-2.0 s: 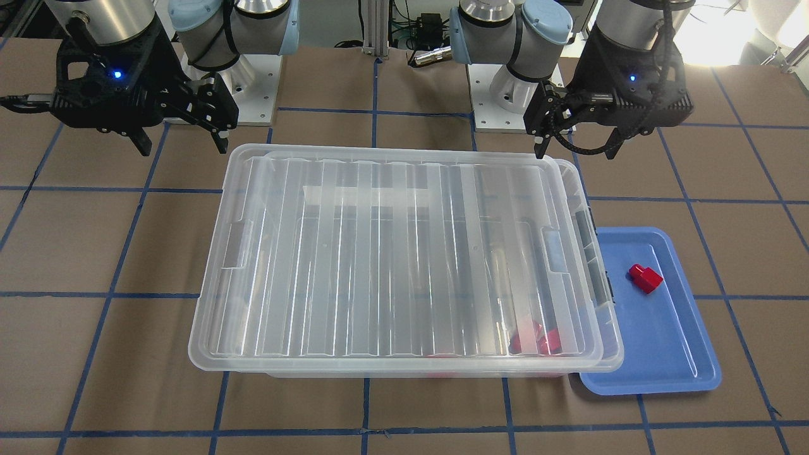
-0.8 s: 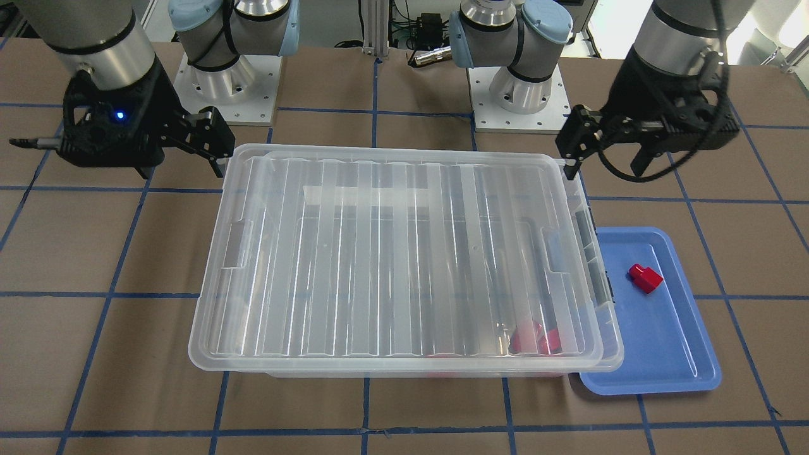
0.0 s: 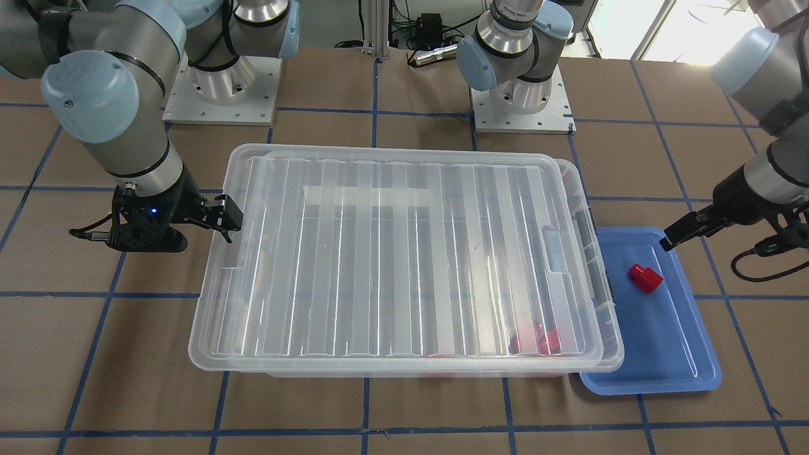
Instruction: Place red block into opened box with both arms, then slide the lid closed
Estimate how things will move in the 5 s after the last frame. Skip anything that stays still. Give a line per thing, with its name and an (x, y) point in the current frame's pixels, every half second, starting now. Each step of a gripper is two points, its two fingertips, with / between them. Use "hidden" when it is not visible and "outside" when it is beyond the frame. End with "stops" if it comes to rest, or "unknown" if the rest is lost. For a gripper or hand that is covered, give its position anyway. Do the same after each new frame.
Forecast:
red block: (645, 278) (645, 278) (645, 278) (645, 278) (661, 270) (664, 263) (610, 262) (556, 262) (508, 262) stops
clear plastic lid: (396, 255) (365, 254) (335, 254) (304, 253) (291, 252) (282, 252) stops
robot's left gripper: (701, 232)/(663, 245) (673, 252)/(641, 267) (662, 268)/(631, 286) (650, 274)/(627, 286) (656, 274)/(644, 281) (663, 257)/(646, 262) (562, 246)/(543, 247) (527, 258)/(510, 258) (514, 261)/(498, 260) (523, 265)/(494, 263) (550, 258)/(502, 256)
robot's right gripper: (229, 237)/(174, 236) (191, 243)/(136, 241) (139, 243)/(84, 239) (125, 241)/(68, 237) (106, 238)/(48, 236) (95, 235)/(35, 233) (70, 162)/(4, 160) (163, 147)/(99, 142) (225, 162)/(157, 158) (226, 155)/(158, 150) (225, 155)/(157, 150)

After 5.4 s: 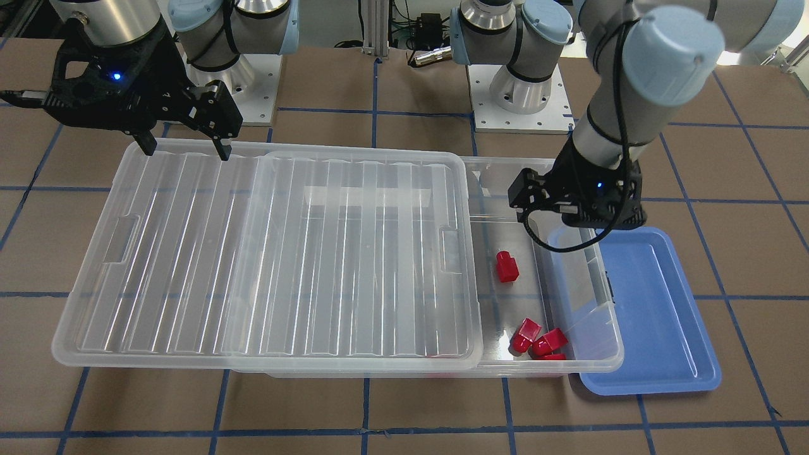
clear plastic lid: (282, 252) (282, 252) (282, 252) (282, 252) (282, 252) (321, 253) (359, 254) (374, 255) (389, 255) stops
robot's left gripper: (576, 222)/(520, 219) (591, 181)/(530, 177) (586, 176)/(525, 171) (588, 171)/(527, 167) (593, 167)/(531, 163) stops
robot's right gripper: (223, 155)/(155, 150) (135, 168)/(64, 166) (37, 182)/outside (77, 228)/(20, 227) (90, 229)/(34, 229) (124, 233)/(68, 234) (186, 238)/(131, 236) (203, 239)/(148, 236) (197, 221)/(134, 220) (224, 172)/(156, 166) (234, 162)/(167, 156)

